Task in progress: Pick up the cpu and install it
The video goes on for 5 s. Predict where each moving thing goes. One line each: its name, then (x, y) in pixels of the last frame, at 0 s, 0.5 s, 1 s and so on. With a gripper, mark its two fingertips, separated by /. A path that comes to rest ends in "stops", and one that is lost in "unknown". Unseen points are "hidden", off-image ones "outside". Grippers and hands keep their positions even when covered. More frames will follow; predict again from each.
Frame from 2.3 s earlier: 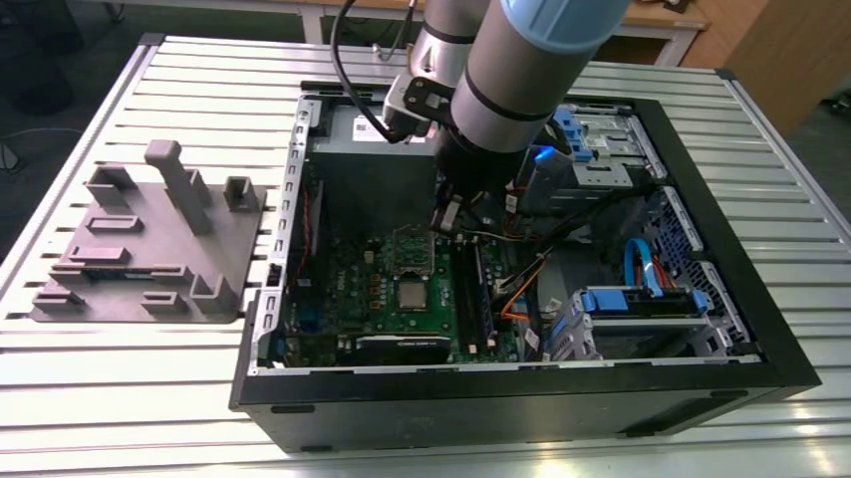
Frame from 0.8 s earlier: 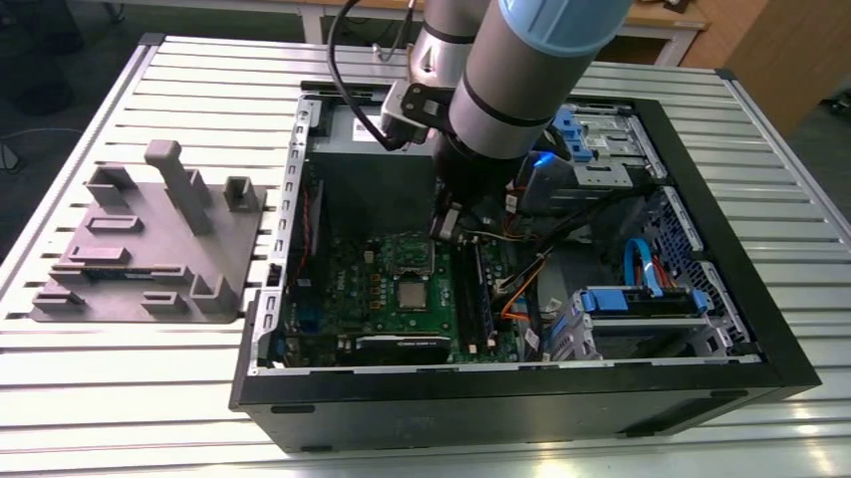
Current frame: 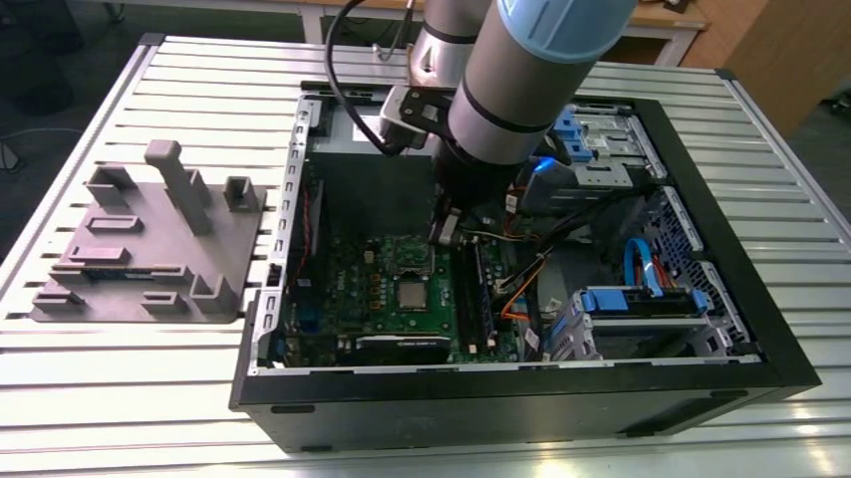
metal CPU socket cover: (412, 259) (412, 262) (412, 264) (412, 267) (412, 270) (412, 274) (412, 279) (412, 286) (412, 293) stops
gripper: (441, 236)/(441, 236) (441, 240)/(441, 240) (441, 242)/(441, 242) (441, 244)/(441, 244) (441, 246)/(441, 246) (441, 249)/(441, 249) (440, 252)/(440, 252) (437, 256)/(437, 256) stops

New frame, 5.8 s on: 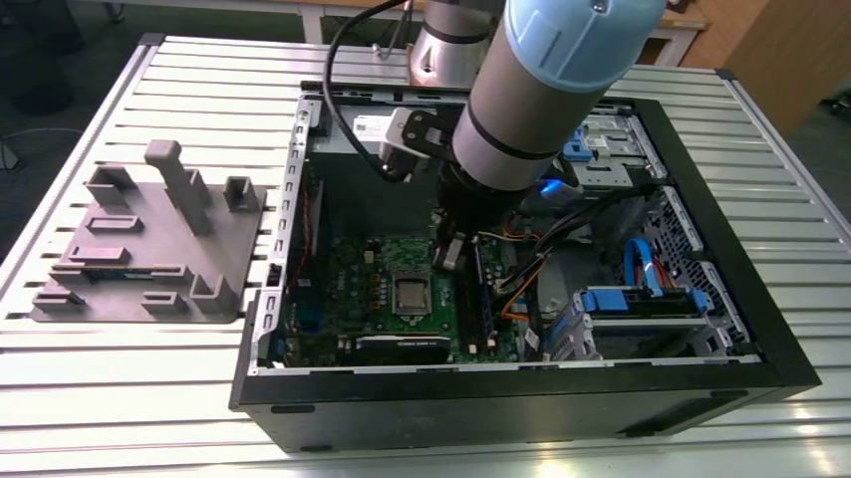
gripper: (443, 256)/(443, 257) (449, 256)/(449, 256) (451, 249)/(451, 249) (456, 244)/(456, 244) (457, 237)/(457, 237) (457, 233)/(457, 233) stops

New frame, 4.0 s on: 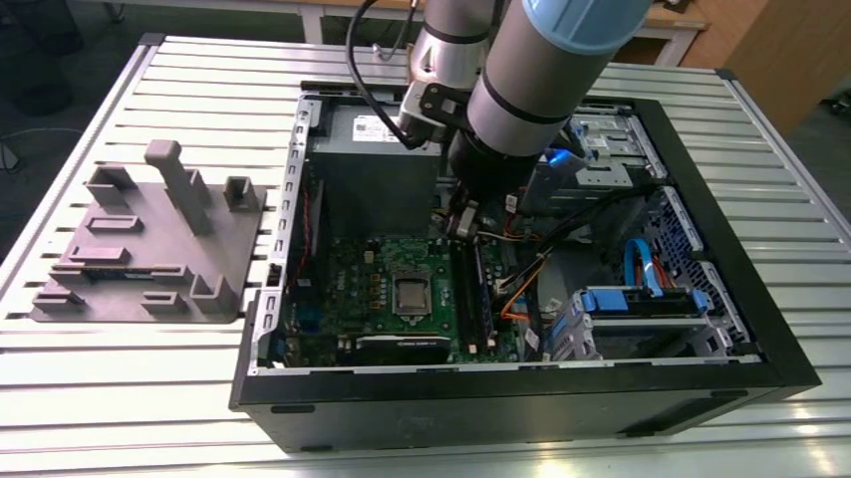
gripper: (454, 230)/(454, 230) (454, 230)/(453, 230) (451, 230)/(451, 230) (450, 233)/(450, 233) (449, 237)/(449, 237) (450, 242)/(450, 242) (450, 246)/(450, 247) (447, 249)/(447, 249) stops

